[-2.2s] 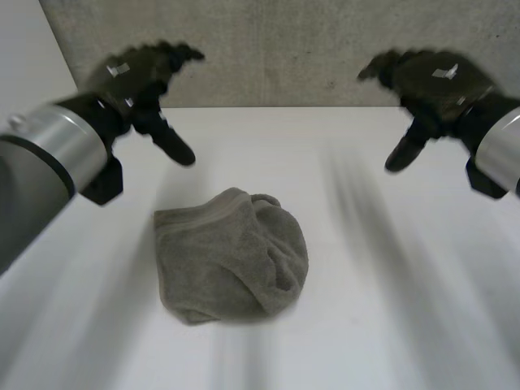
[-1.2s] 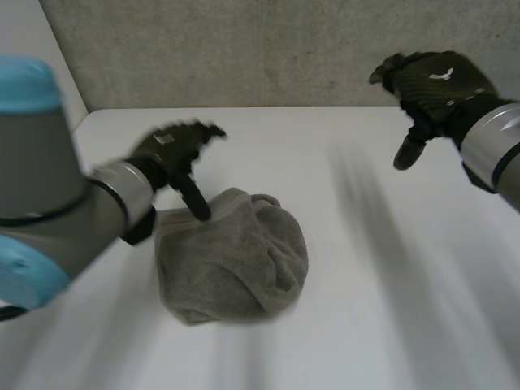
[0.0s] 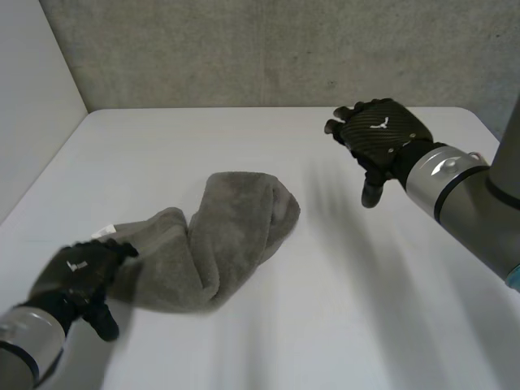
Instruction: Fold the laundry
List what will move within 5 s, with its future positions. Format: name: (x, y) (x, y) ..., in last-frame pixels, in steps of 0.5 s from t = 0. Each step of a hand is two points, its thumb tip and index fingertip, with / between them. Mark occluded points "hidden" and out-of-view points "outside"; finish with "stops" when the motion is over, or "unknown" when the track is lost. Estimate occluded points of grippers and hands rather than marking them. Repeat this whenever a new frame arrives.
grey towel: (203, 248) (203, 248) (203, 248) (247, 277) (283, 301) (284, 300) (277, 220) (272, 217) (265, 252) (260, 253) (260, 253)
left hand: (111, 335)/(136, 253) (129, 271)/(145, 205) (172, 273)/(189, 236) (177, 304)/(201, 243) (187, 306)/(216, 230) (197, 273)/(215, 230) (149, 139)/(151, 114) (113, 166)/(116, 142) (97, 284)/(109, 223) (135, 318)/(160, 238) (187, 317)/(217, 247)
right hand: (368, 204)/(327, 130) (315, 209)/(277, 152) (276, 218)/(247, 189) (342, 255)/(289, 208) (394, 271)/(333, 208) (398, 253)/(368, 218) (422, 136)/(401, 117) (398, 179)/(370, 142) (382, 260)/(351, 213) (388, 277)/(359, 225) (389, 297)/(359, 241)

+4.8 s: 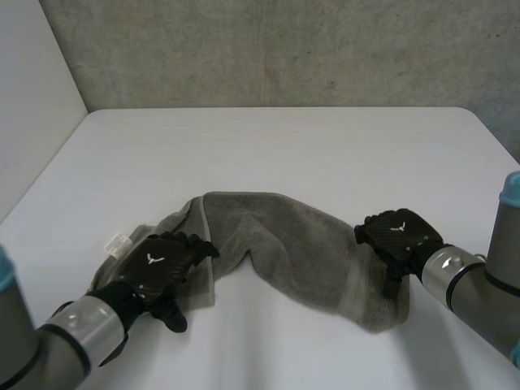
grey towel: (260, 253) (260, 253) (260, 253) (258, 253) (255, 252) (254, 251) (260, 251) (256, 249) (247, 246) (242, 243) (240, 240)
left hand: (181, 327)/(217, 254) (197, 302)/(216, 236) (210, 287)/(221, 223) (201, 277)/(202, 219) (167, 257)/(168, 219) (150, 241)/(156, 217) (149, 225)/(158, 201) (127, 213)/(142, 186) (103, 198)/(117, 173) (87, 186)/(100, 164) (73, 179)/(84, 159)
right hand: (390, 295)/(359, 240) (388, 300)/(359, 244) (387, 304)/(358, 246) (387, 306)/(357, 248) (386, 307)/(355, 250) (390, 297)/(361, 240) (393, 272)/(368, 215) (323, 243)/(291, 181) (278, 236)/(252, 187) (314, 239)/(295, 208) (371, 240)/(354, 219)

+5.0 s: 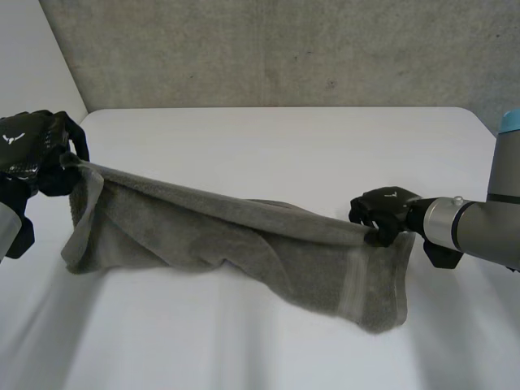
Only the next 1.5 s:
grey towel: (240, 240) (252, 222) (265, 204) (272, 193)
left hand: (73, 179)/(84, 159) (97, 192)/(110, 175) (121, 206)/(134, 190) (135, 214)/(149, 200)
right hand: (371, 240)/(354, 219) (380, 240)/(364, 221) (389, 240)/(373, 222) (395, 240)/(379, 223)

